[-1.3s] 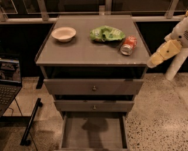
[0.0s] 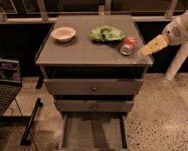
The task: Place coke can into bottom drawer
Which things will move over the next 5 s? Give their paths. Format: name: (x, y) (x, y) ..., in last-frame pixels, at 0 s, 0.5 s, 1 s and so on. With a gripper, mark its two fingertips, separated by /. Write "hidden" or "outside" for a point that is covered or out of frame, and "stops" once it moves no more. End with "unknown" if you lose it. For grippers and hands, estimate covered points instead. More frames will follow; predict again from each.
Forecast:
robot gripper: (139, 55)/(142, 51) (130, 48)/(134, 46) (120, 42)/(127, 40) (123, 43)/(133, 41) (122, 41)/(133, 40) (117, 40)/(131, 41) (115, 42)/(131, 44) (114, 45)/(131, 46) (116, 46)/(130, 46) (118, 46)/(129, 44) (119, 46)/(130, 44)

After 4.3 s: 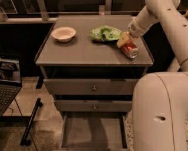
red coke can: (129, 48) (129, 48) (130, 48) (138, 45) (148, 45) (154, 51) (154, 54) (150, 55) (147, 67) (144, 83) (141, 107)
robot gripper: (118, 46)/(129, 44) (119, 46)/(129, 44) (119, 46)/(130, 44) (127, 42)/(134, 38) (135, 41)/(140, 36) (142, 44)/(145, 39) (144, 47)/(147, 42) (140, 48)/(142, 43) (138, 60)/(140, 54) (136, 76)/(138, 70) (132, 100)/(135, 95)

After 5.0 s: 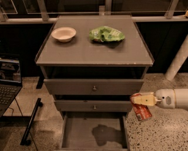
red coke can: (141, 107) (142, 109) (136, 116) (125, 127) (116, 131) (112, 132) (110, 132) (105, 130) (104, 130) (106, 132) (108, 133)
robot gripper: (132, 100)/(135, 95) (133, 102)/(136, 96) (128, 109)/(131, 104) (120, 119)/(123, 115) (111, 124)/(115, 121) (108, 125)/(112, 122) (106, 125)/(110, 122) (101, 124)/(105, 121) (100, 124)/(105, 122) (101, 126)/(106, 124) (103, 128)/(108, 125)

